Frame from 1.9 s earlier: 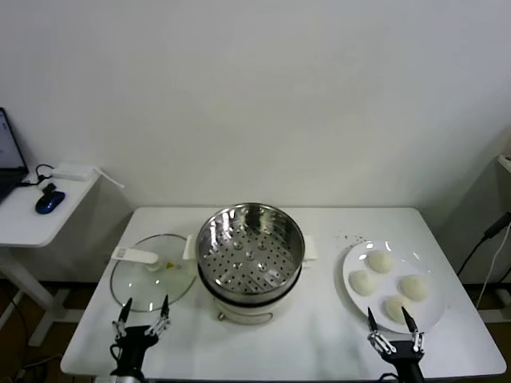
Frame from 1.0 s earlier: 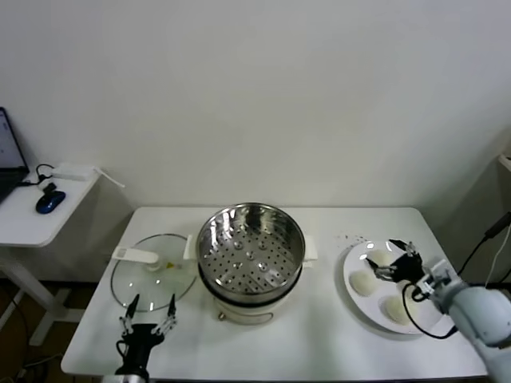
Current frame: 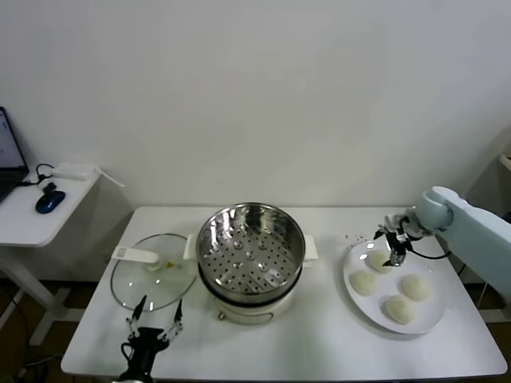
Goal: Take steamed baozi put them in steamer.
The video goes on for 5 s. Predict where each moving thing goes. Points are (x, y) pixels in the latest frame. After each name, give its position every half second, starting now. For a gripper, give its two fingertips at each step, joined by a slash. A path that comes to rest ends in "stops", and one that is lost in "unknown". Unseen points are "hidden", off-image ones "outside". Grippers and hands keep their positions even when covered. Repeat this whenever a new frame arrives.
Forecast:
white steamed baozi: (381, 261) (381, 261) (380, 260) (379, 259) (374, 246) (344, 205) (283, 191) (258, 211) (252, 225) (252, 230) (252, 231)
robot's right gripper: (376, 239)/(384, 265) (380, 243)/(391, 268) (380, 247)/(390, 270) (380, 247)/(389, 267) (375, 232)/(385, 251) (329, 180)/(343, 200) (268, 182)/(289, 199) (243, 206)/(268, 215) (243, 219)/(266, 226) (236, 217)/(264, 226) (277, 191)/(302, 210)

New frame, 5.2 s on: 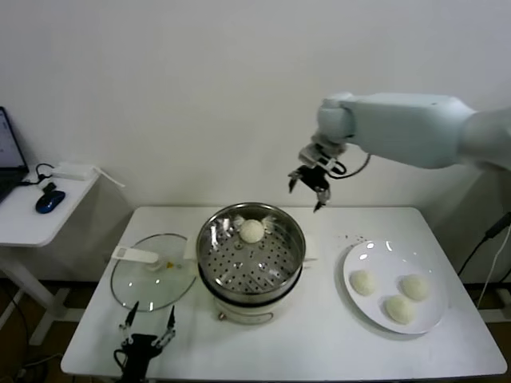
white steamed baozi: (363, 282) (363, 282) (363, 282) (363, 282) (363, 282) (363, 276) (353, 254) (312, 224) (259, 219) (232, 240) (228, 254)
robot's right gripper: (305, 194)/(326, 216) (357, 235)/(369, 262) (362, 257)/(371, 284) (361, 265)/(368, 289) (362, 268)/(369, 290) (363, 262)/(368, 281) (351, 241)/(359, 260) (307, 203)/(315, 223) (242, 205)/(247, 225) (228, 227)/(233, 246) (227, 237)/(233, 260)

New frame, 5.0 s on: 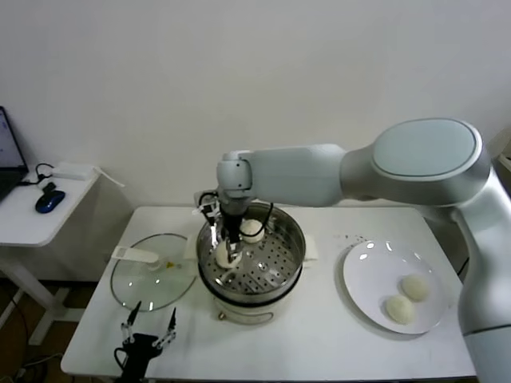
white steamed baozi: (400, 309) (400, 309) (400, 309) (400, 309) (400, 309) (399, 308) (373, 268) (317, 247) (263, 258) (254, 276) (250, 277)
robot's right gripper: (227, 236)/(233, 260) (261, 209)/(273, 236) (354, 228)/(370, 256) (385, 271)/(399, 301) (395, 288)/(408, 318) (399, 297)/(407, 318) (376, 258)/(386, 277) (298, 212)/(317, 230) (252, 251)/(278, 259) (244, 272)/(269, 275) (239, 268)/(268, 271)

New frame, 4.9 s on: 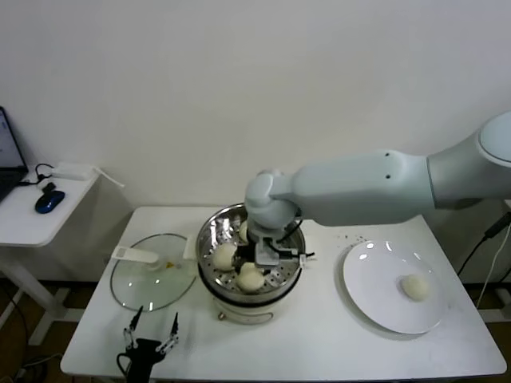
white steamed baozi: (415, 287) (415, 287) (415, 287) (415, 287) (415, 287) (416, 286) (397, 264) (350, 216) (297, 220) (279, 243) (274, 249)
robot's left gripper: (142, 304)/(176, 309) (143, 304)/(176, 310) (145, 306)/(178, 312) (145, 311)/(178, 317) (147, 315)/(180, 321) (147, 315)/(180, 322) (147, 312)/(180, 319) (150, 306)/(183, 314) (149, 305)/(182, 312) (148, 308)/(180, 315) (147, 309)/(179, 315)
robot's right gripper: (241, 270)/(266, 273) (254, 252)/(288, 262) (340, 229)/(366, 252) (392, 246)/(412, 273) (414, 266)/(430, 293) (417, 275)/(428, 298) (410, 264)/(417, 280) (357, 210)/(363, 227) (306, 211)/(310, 228) (286, 233)/(289, 249) (280, 236)/(284, 259)

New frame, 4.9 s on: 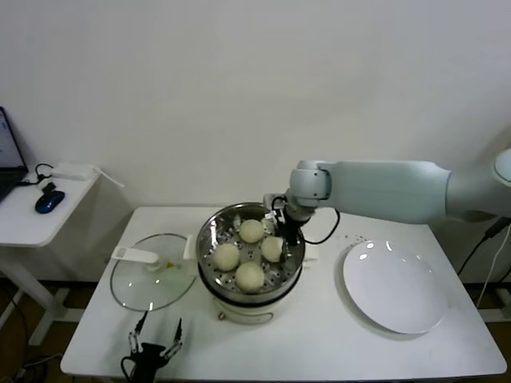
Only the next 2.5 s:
robot's right gripper: (280, 238)/(284, 258) (290, 215)/(294, 243) (304, 181)/(292, 207) (349, 193)/(328, 215) (355, 210)/(327, 225) (391, 270)/(359, 273)

